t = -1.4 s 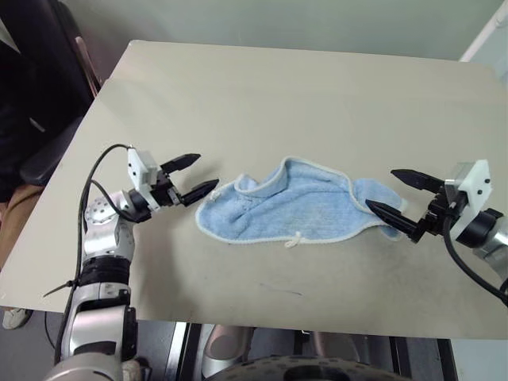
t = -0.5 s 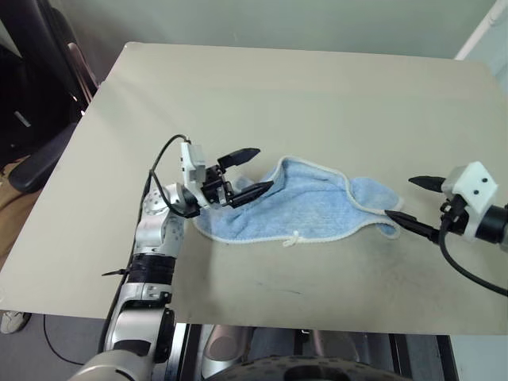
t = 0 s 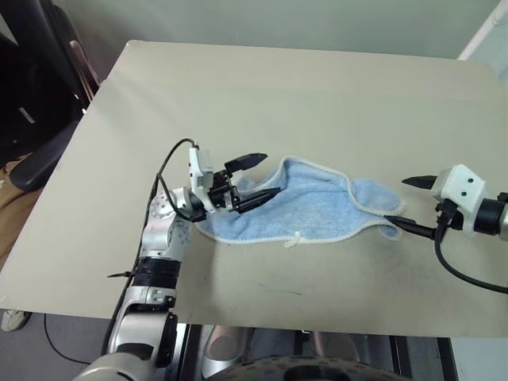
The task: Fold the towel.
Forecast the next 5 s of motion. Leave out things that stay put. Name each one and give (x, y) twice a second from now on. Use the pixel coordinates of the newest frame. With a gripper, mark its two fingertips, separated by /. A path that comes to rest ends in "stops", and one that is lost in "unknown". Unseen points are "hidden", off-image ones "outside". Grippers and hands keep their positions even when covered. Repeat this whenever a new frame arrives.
light blue towel: (298, 206) (298, 205) (298, 204) (305, 200) (322, 191) (344, 155) (359, 129) (360, 131) (350, 156) (350, 164) (348, 169)
left gripper: (268, 155)/(282, 189) (267, 155)/(281, 189) (266, 155)/(280, 189) (258, 149)/(274, 181) (239, 132)/(260, 160) (232, 135)/(252, 162) (230, 141)/(248, 167) (232, 136)/(251, 160) (245, 116)/(266, 130) (248, 130)/(268, 146) (253, 135)/(270, 147)
right gripper: (402, 181)/(383, 216) (394, 180)/(379, 211) (387, 179)/(375, 207) (388, 167)/(381, 183) (401, 129)/(396, 137) (432, 60)/(427, 67) (452, 13)/(448, 21) (456, 21)/(450, 29) (433, 64)/(432, 78) (443, 87)/(446, 103) (438, 98)/(441, 114)

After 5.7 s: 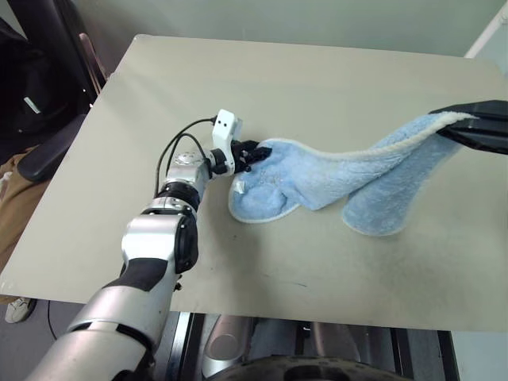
light blue towel: (346, 175) (346, 172) (343, 124) (313, 74) (303, 134) (288, 178) (271, 201) stops
left gripper: (260, 143)/(272, 149) (262, 136)/(266, 139) (222, 73)/(226, 75) (185, 27)/(189, 30) (194, 95)/(198, 98) (178, 152)/(181, 155) (152, 189)/(155, 192) (152, 175)/(155, 178) (156, 163)/(159, 166) (162, 160)/(169, 166) (160, 146)/(177, 162)
right gripper: (430, 113)/(435, 129) (432, 110)/(436, 126) (456, 49)/(452, 60) (446, 30)/(441, 36) (416, 125)/(411, 132) (393, 206)/(388, 212) (398, 224)/(393, 230) (398, 212)/(392, 217) (391, 198)/(385, 203) (387, 183)/(377, 196) (395, 177)/(374, 200)

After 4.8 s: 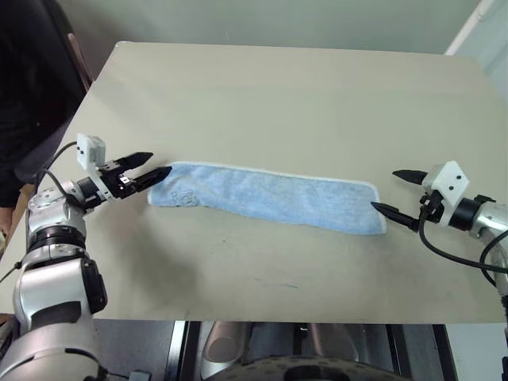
left gripper: (154, 153)/(172, 167) (170, 135)/(183, 154) (232, 168)/(236, 198) (252, 180)/(253, 213) (254, 182)/(255, 214) (256, 183)/(257, 215) (258, 184)/(259, 216) (257, 182)/(259, 215) stops
right gripper: (392, 172)/(371, 202) (398, 185)/(379, 195) (376, 218)/(377, 230) (366, 226)/(371, 243) (365, 226)/(370, 244) (366, 208)/(369, 229) (368, 190)/(369, 214) (382, 184)/(387, 206) (389, 191)/(400, 209) (390, 201)/(398, 219) (377, 214)/(381, 234)

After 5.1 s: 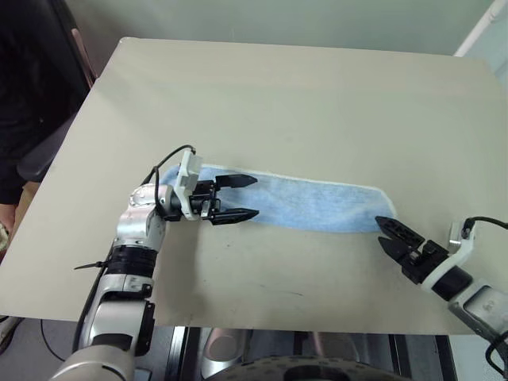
light blue towel: (277, 201) (276, 199) (276, 197) (287, 201) (306, 209) (320, 211) (308, 207) (291, 206) (285, 206) (284, 206) (281, 204)
left gripper: (258, 180)/(260, 212) (258, 180)/(260, 212) (257, 180)/(259, 213) (256, 179)/(258, 211) (254, 176)/(256, 207) (254, 173)/(257, 204) (256, 172)/(258, 203) (256, 172)/(259, 204) (258, 169)/(261, 201) (275, 166)/(277, 190) (317, 196)/(318, 199)
right gripper: (375, 217)/(378, 237) (370, 205)/(371, 230) (373, 205)/(373, 227) (389, 218)/(391, 234) (412, 232)/(414, 244) (421, 226)/(424, 234) (377, 202)/(380, 207) (317, 210)/(319, 214) (307, 211)/(305, 216) (336, 183)/(321, 190) (332, 179)/(330, 181)

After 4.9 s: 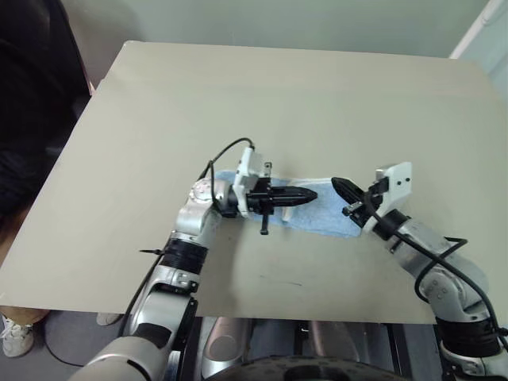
light blue towel: (281, 204) (281, 205) (281, 206) (280, 206) (279, 206) (279, 206) (283, 205) (286, 205) (291, 204) (298, 202) (312, 202)
left gripper: (317, 193)/(317, 196) (321, 211)/(321, 213) (311, 203)/(314, 208) (263, 149)/(275, 165) (219, 174)/(216, 189) (206, 189)/(194, 206) (215, 187)/(202, 208) (220, 191)/(213, 204) (236, 187)/(232, 194) (258, 182)/(257, 184) (310, 189)/(309, 191)
right gripper: (333, 177)/(331, 179) (330, 186)/(328, 187) (330, 183)/(323, 188) (335, 166)/(308, 183) (329, 165)/(305, 184) (328, 167)/(304, 186) (331, 170)/(307, 187) (336, 172)/(311, 188) (346, 174)/(320, 189) (355, 176)/(328, 191) (405, 171)/(371, 180)

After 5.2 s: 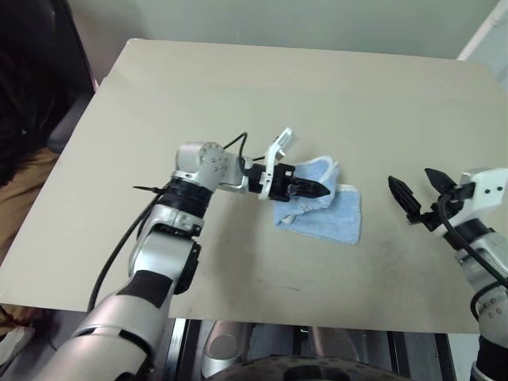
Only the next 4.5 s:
left gripper: (330, 191)/(329, 194) (342, 204)/(340, 206) (349, 220)/(347, 222) (367, 221)/(362, 223) (340, 205)/(337, 208) (313, 190)/(313, 192) (312, 219)/(312, 221) (311, 209)/(311, 211) (302, 184)/(302, 187) (298, 187)/(298, 190)
right gripper: (425, 168)/(389, 175) (431, 174)/(393, 180) (434, 178)/(396, 184) (437, 177)/(398, 183) (381, 180)/(360, 183) (325, 183)/(322, 184) (331, 192)/(327, 195) (348, 182)/(329, 188) (372, 195)/(353, 203) (350, 211)/(350, 216)

